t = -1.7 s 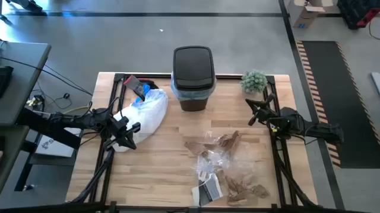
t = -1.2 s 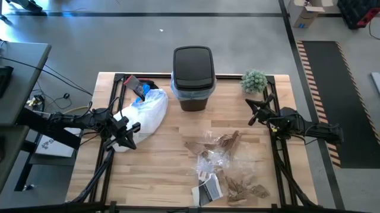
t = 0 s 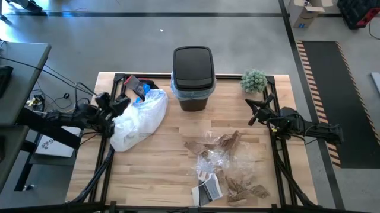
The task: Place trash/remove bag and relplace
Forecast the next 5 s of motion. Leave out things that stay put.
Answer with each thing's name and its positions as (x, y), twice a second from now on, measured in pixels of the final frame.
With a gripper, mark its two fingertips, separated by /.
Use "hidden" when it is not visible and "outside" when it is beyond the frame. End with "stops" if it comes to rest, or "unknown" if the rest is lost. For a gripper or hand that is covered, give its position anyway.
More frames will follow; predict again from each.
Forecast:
black trash can lid: (194, 68) (194, 68) (194, 68) (193, 67) (193, 64) (193, 61) (193, 61) (193, 61) (192, 60) (191, 59) (194, 57)
robot's left gripper: (131, 101)/(131, 101) (193, 95)/(193, 95) (206, 83)/(206, 83) (200, 82)/(200, 82) (203, 82)/(203, 82) (200, 79)/(201, 80) (191, 80)/(194, 91) (191, 79)/(194, 90) (193, 81)/(194, 85) (196, 80)/(197, 85) (198, 80)/(198, 85)

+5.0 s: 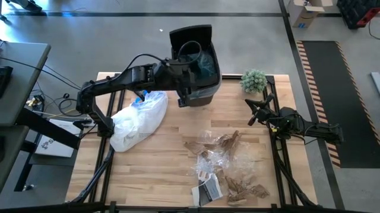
black trash can lid: (194, 57) (194, 73) (195, 90) (195, 106) (165, 164) (151, 179) (137, 182) stops
trash can with blue liner: (197, 76) (193, 78) (188, 80) (184, 83) stops
robot's left gripper: (198, 80)/(198, 85) (198, 79)/(199, 84) (203, 78)/(204, 84) (194, 133)/(193, 139) (170, 189)/(171, 194) (152, 205)/(152, 211) (132, 198)/(132, 208) (120, 192)/(124, 202) (154, 155)/(159, 164) (176, 125)/(181, 131) (204, 130)/(205, 133)

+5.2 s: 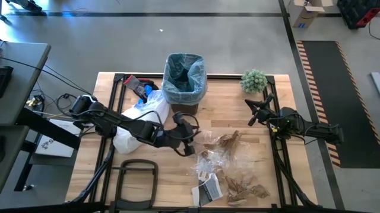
robot's left gripper: (199, 128)/(200, 131) (175, 127)/(176, 128) (176, 128)/(177, 129) (176, 128)/(177, 128) (177, 126)/(177, 127) (177, 123)/(178, 124) (179, 127)/(180, 128) stops
robot's right gripper: (245, 101)/(245, 101) (244, 102)/(244, 102) (243, 106)/(243, 106) (242, 113)/(242, 113) (242, 110)/(242, 110) (233, 128)/(233, 128) (210, 144)/(210, 137) (201, 148)/(204, 136) (200, 149)/(204, 140) (200, 150)/(203, 140) (193, 146)/(195, 136)

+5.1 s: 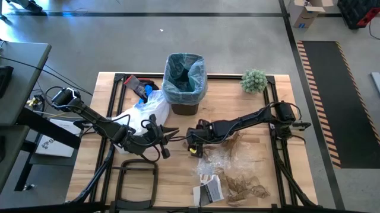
small brown paper scrap: hidden (207, 147) (207, 147) hidden hidden (202, 135) (189, 104) (179, 78) (182, 80) (180, 88) (180, 88)
flat brown paper scrap: (192, 147) (192, 147) (192, 147) (192, 147) (194, 146) (186, 131) stops
crumpled clear plastic wrap: (213, 160) (213, 160) (213, 160) (213, 160) (213, 160) (205, 155) stops
robot's right gripper: (192, 145)/(194, 134) (194, 143)/(196, 132) (197, 147)/(200, 136) (207, 152)/(208, 140) (206, 151)/(205, 144) (204, 136)/(204, 136) (196, 106)/(196, 106) (183, 75)/(183, 75) (184, 80)/(186, 75) (195, 80)/(197, 69) (228, 149)/(226, 139)

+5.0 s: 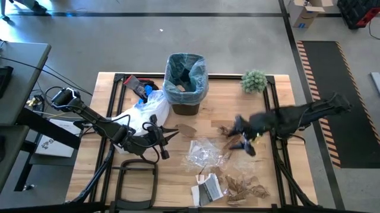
large brown paper piece: (231, 145) (231, 145) (231, 144) (230, 139) (222, 123) (214, 107) (182, 71) (176, 70) (175, 74) (173, 72) (173, 71)
robot's right gripper: (228, 149)/(226, 139) (234, 156)/(231, 146) (229, 144)/(226, 132) (229, 142)/(227, 133) (229, 133)/(229, 133) (216, 98)/(216, 98) (186, 64)/(186, 64) (179, 66)/(181, 62) (179, 68)/(183, 59) (185, 65)/(191, 58) (179, 78)/(182, 68)

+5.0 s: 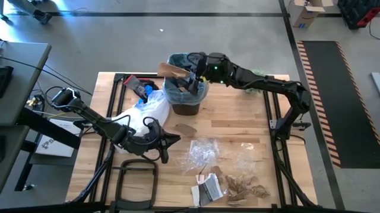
large brown paper piece: (173, 71) (173, 73) (174, 75) (174, 76) (175, 76) (179, 77) (177, 78) (178, 78) hidden hidden (185, 75)
robot's left gripper: (180, 137)/(181, 138) (180, 137)/(181, 138) (181, 138)/(181, 139) (166, 102)/(166, 102) (167, 75)/(167, 75) (186, 67)/(186, 67) (164, 74)/(165, 78) (166, 72)/(168, 77) (171, 65)/(171, 65) (185, 69)/(186, 71) (183, 63)/(186, 68)
robot's right gripper: (179, 78)/(182, 68) (183, 77)/(183, 76) (181, 70)/(182, 68) (199, 101)/(199, 96) (219, 124)/(220, 119) stops

